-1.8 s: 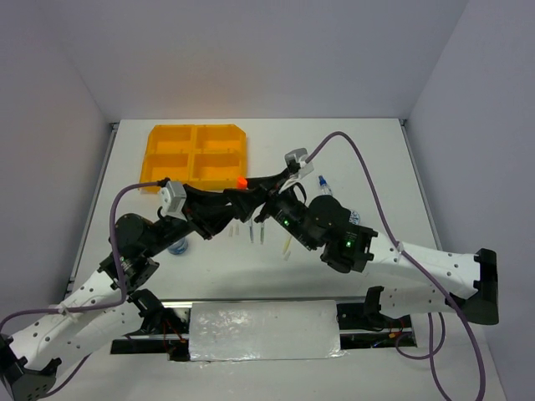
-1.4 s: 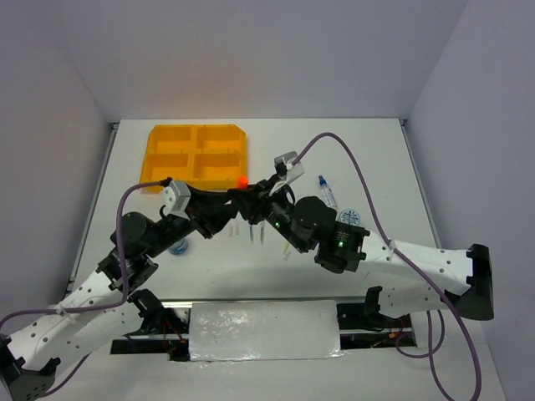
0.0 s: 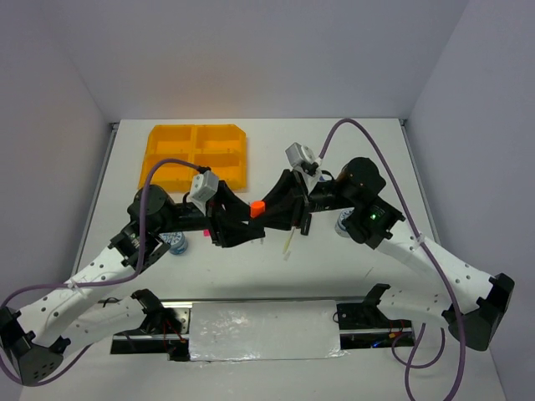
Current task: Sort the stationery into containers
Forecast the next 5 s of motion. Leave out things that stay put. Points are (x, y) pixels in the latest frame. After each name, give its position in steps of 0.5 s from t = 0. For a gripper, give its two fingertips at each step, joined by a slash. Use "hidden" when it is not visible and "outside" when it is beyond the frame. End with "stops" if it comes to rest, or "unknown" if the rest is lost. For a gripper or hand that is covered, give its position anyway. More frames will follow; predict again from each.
orange-capped black highlighter: (257, 214) (254, 213) (253, 213) (259, 211) (259, 211) (259, 210) (259, 211) (253, 207) (251, 207) (247, 202) (237, 186)
robot's left gripper: (265, 216)/(265, 231) (263, 220)/(263, 225) (261, 227)/(261, 233) (266, 224)/(266, 229) (266, 223)/(267, 228) (266, 223)/(266, 229) (267, 225)/(267, 230) (261, 220)/(261, 225) (254, 217)/(254, 222) (253, 220)/(253, 224) (244, 198)/(246, 202)
robot's right gripper: (248, 222)/(246, 215) (245, 226)/(241, 207) (242, 212)/(247, 180) (249, 215)/(249, 190) (246, 208)/(248, 188) (246, 207)/(247, 196) (247, 210)/(247, 204) (241, 206)/(241, 201) (239, 205)/(239, 200) (237, 208)/(237, 204) (240, 197)/(244, 187)

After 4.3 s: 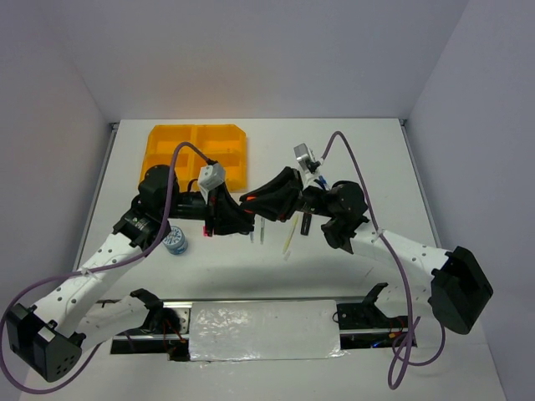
orange-capped black highlighter: (250, 207) (241, 191) (234, 180) hidden hidden (223, 172) stops
robot's left gripper: (254, 219)/(254, 224) (252, 215)/(252, 219) (238, 171)/(242, 174) (208, 148)/(212, 144) (210, 159)/(213, 156) (208, 165)/(220, 150) (177, 155)/(199, 135) (161, 197)/(190, 188) (157, 210)/(188, 207) (160, 211)/(190, 206) (191, 229)/(218, 223)
robot's right gripper: (238, 207)/(238, 203) (237, 205)/(238, 199) (273, 156)/(290, 150) (308, 168)/(330, 165) (310, 176)/(331, 172) (306, 177)/(328, 174) (305, 185)/(333, 190) (308, 214)/(322, 217) (300, 222)/(313, 224) (303, 222)/(311, 223) (298, 212)/(306, 211)

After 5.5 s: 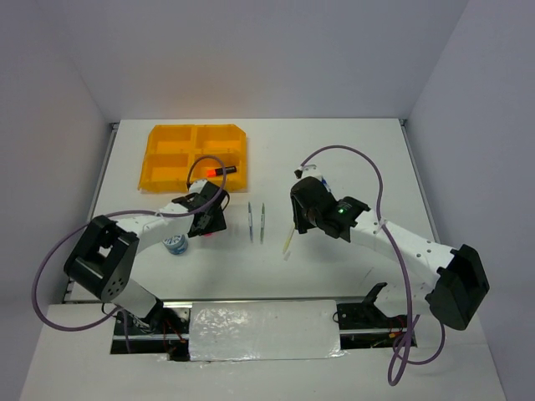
pink-tipped black highlighter: (300, 219) (296, 220) (278, 225) (257, 230) (252, 232) (248, 226) (245, 223) (242, 219) (238, 217) (235, 213) (234, 204)
pink highlighter cap: (207, 231) (209, 230) (222, 214) (242, 186) (241, 196) (238, 196) (236, 195) (234, 194) (231, 194) (227, 194) (227, 187)
robot's left gripper: (198, 232)/(217, 227) (203, 229)/(210, 227) (221, 201)/(228, 199) (243, 179)/(244, 185) (242, 190)/(240, 197) (238, 189)/(237, 196) (236, 186)/(236, 193) (234, 187)/(234, 195) (232, 189)/(232, 196) (228, 189)/(228, 196) (230, 182)/(232, 198)
robot's right gripper: (296, 219)/(304, 218) (295, 219)/(303, 217) (274, 231)/(280, 228) (255, 234)/(256, 228) (250, 236)/(249, 229) (246, 231)/(246, 224) (243, 230)/(243, 224) (239, 222)/(240, 215) (236, 217)/(236, 210) (233, 215)/(233, 207) (232, 205)/(233, 197)

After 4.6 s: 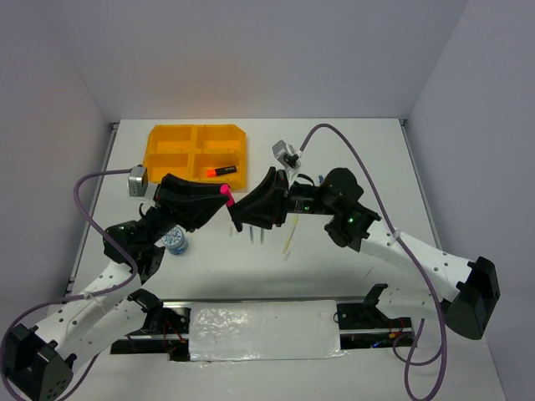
pink-tipped black highlighter: (234, 211) (233, 203) (233, 196) (233, 191) (234, 201) (235, 212) (237, 209) (239, 204) (238, 201) (239, 200) (237, 194)
pink highlighter cap: (227, 193) (227, 185) (227, 179) (227, 174) (224, 187) (221, 202) (226, 200) (228, 194) (231, 190) (231, 190) (228, 184)
robot's left gripper: (228, 187)/(228, 195) (230, 182)/(233, 200) (231, 174)/(237, 186) (237, 177)/(241, 181) (237, 184)/(240, 192) (240, 204)/(239, 214) (244, 205)/(243, 214) (237, 168)/(244, 201) (232, 165)/(239, 184) (235, 175)/(238, 185) (236, 172)/(238, 177)
robot's right gripper: (232, 214)/(232, 206) (232, 204)/(233, 196) (232, 198)/(234, 190) (231, 195)/(235, 187) (237, 203)/(242, 184) (247, 227)/(240, 207) (232, 224)/(231, 223) (231, 215)/(230, 211) (231, 210)/(230, 205) (231, 211)/(230, 206) (228, 205)/(228, 200)

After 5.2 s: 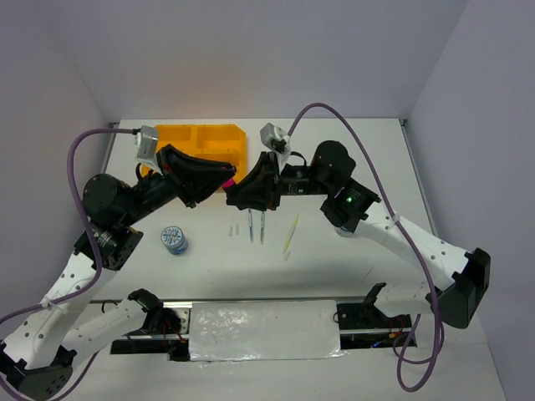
pink-tipped black highlighter: (234, 189) (233, 192) (228, 183) (224, 178) (230, 178) (238, 191) (215, 163) (215, 166) (218, 169) stops
pink highlighter cap: (227, 179) (226, 182) (218, 173) (211, 166) (217, 168) (228, 179) hidden hidden (210, 166) stops
robot's left gripper: (235, 167)/(237, 171) (236, 172)/(237, 177) (229, 166)/(231, 171) (225, 158)/(228, 162) (225, 158)/(227, 161) (229, 170)/(233, 170) (201, 146)/(204, 144) (203, 142)/(206, 139) (198, 157)/(213, 141) (172, 128)/(192, 109) (147, 200)/(176, 190)
robot's right gripper: (225, 200)/(225, 195) (227, 204)/(225, 199) (220, 194)/(219, 190) (216, 185)/(214, 181) (220, 183)/(218, 179) (242, 180)/(245, 157) (279, 170)/(301, 159) (295, 187)/(316, 175) (293, 193)/(313, 180) (285, 186)/(312, 187) (289, 203)/(306, 207)

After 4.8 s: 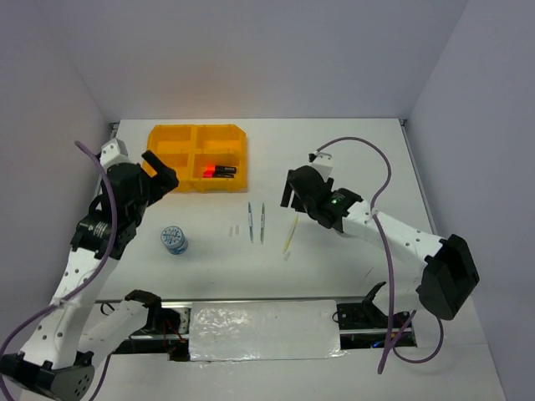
thin yellow pen: (290, 234) (290, 234) (290, 234) (290, 234) (285, 229) (319, 205) (341, 215) (349, 222) (352, 225) (337, 227) (296, 234)
robot's left gripper: (147, 185)/(173, 169) (150, 213)/(179, 207) (150, 212)/(180, 206) (152, 212)/(182, 207) (151, 211)/(181, 207) (174, 212)/(202, 209) (253, 235)/(277, 244) (274, 243)/(292, 251) (279, 250)/(290, 256) (285, 251)/(285, 251) (256, 180)/(256, 180)
robot's right gripper: (287, 197)/(311, 201) (288, 215)/(302, 218) (286, 224)/(295, 226) (289, 229)/(295, 231) (288, 227)/(288, 227) (315, 185)/(316, 185) (344, 211)/(345, 211) (356, 213)/(357, 213) (357, 216)/(358, 216) (346, 217)/(347, 218) (290, 232)/(291, 232)

